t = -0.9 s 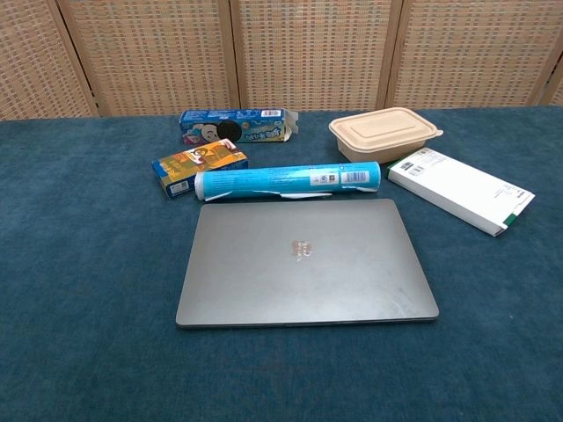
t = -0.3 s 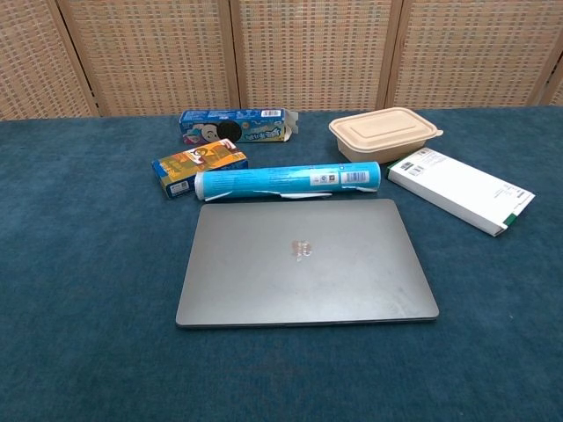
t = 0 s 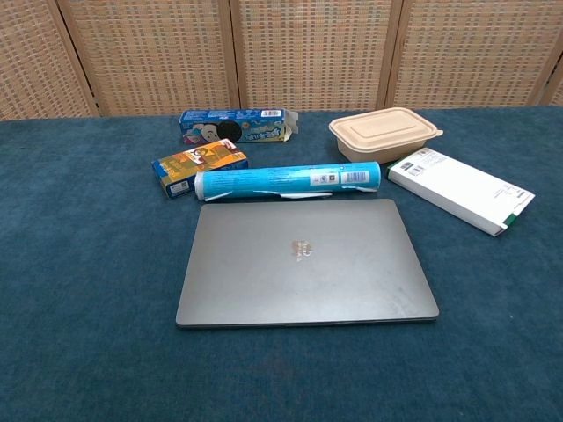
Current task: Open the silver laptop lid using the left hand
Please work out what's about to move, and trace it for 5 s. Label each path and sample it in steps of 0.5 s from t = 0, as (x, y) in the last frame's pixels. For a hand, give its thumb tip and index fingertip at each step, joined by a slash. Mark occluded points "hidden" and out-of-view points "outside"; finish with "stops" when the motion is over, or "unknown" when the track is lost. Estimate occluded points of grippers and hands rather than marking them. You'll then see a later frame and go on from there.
silver laptop: (304, 261) (304, 261) (304, 261) (304, 261) (304, 261) (304, 261) (305, 259) (306, 252) (308, 241) (312, 228) (313, 229)
light blue tube: (288, 181) (288, 181) (288, 181) (288, 181) (288, 181) (288, 181) (288, 181) (288, 179) (287, 175) (285, 170) (284, 168)
left robot hand: outside (10, 218)/(39, 104) (154, 266)/(223, 148) (264, 306)/(334, 200) (316, 330)/(383, 233) (318, 331)/(379, 236) (321, 329)/(378, 237) (325, 316)/(380, 236) (328, 281)/(386, 212) (334, 224)/(396, 155) (338, 193)/(397, 121)

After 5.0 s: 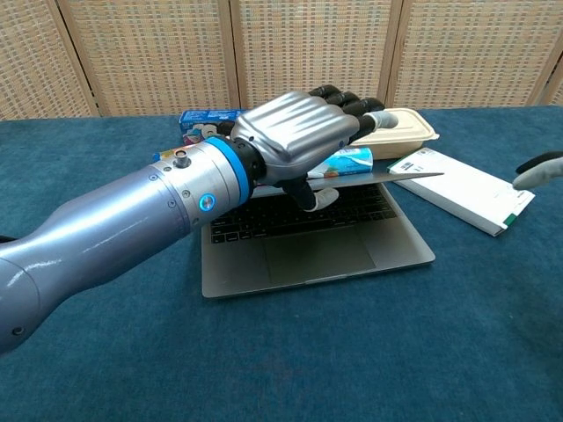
silver laptop: (313, 229) (311, 226) (309, 225) (308, 221) (304, 207) (300, 184) (295, 174) stops
left robot hand: (338, 193)/(397, 121) (332, 186)/(390, 113) (332, 181)/(391, 109) (328, 171)/(384, 98) (315, 141)/(366, 67) (280, 102)/(323, 31) (240, 88)/(276, 22) (216, 86)/(251, 18) (172, 85)/(208, 10) (129, 85)/(165, 2) outside
right robot hand: (561, 255)/(514, 186) (480, 288)/(425, 221) (442, 311)/(393, 249) (429, 335)/(380, 277) (427, 338)/(378, 280) (426, 338)/(377, 279) (424, 336)/(376, 277) (422, 326)/(375, 267) (439, 287)/(393, 226) (505, 222)/(467, 157) (561, 198)/(535, 133)

